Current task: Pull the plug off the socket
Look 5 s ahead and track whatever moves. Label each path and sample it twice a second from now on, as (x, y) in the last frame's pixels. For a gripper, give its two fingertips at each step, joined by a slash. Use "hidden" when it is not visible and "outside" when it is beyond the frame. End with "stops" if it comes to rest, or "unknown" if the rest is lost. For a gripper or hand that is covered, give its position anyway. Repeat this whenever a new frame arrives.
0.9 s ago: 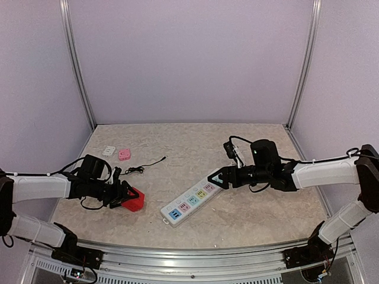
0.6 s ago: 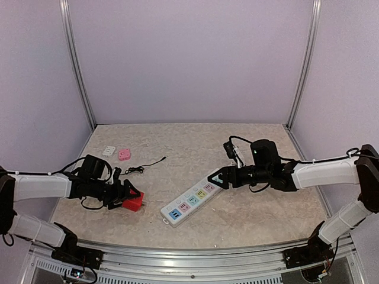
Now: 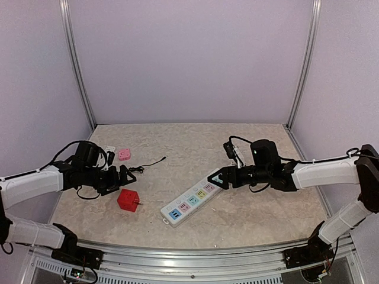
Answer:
white power strip: (195, 197) (195, 197) (195, 197) (222, 188) (244, 188) (248, 188) (247, 187) (246, 184) (245, 173) (255, 169) (259, 168)
robot's left gripper: (119, 187)/(136, 179) (159, 186)/(180, 194) (171, 206)/(189, 220) (202, 196)/(218, 205) (230, 199)/(247, 207) (217, 192)/(235, 202) (210, 182)/(230, 191) (207, 181)/(228, 192) (205, 181)/(225, 192) (185, 175)/(205, 181) (168, 155)/(189, 158)
robot's right gripper: (208, 179)/(219, 177) (217, 176)/(228, 175) (226, 175)/(237, 174) (237, 173)/(250, 173) (244, 180)/(262, 182) (244, 183)/(264, 188) (239, 182)/(260, 186) (237, 182)/(257, 184) (236, 172)/(253, 171) (249, 165)/(265, 163) (254, 151)/(273, 149)

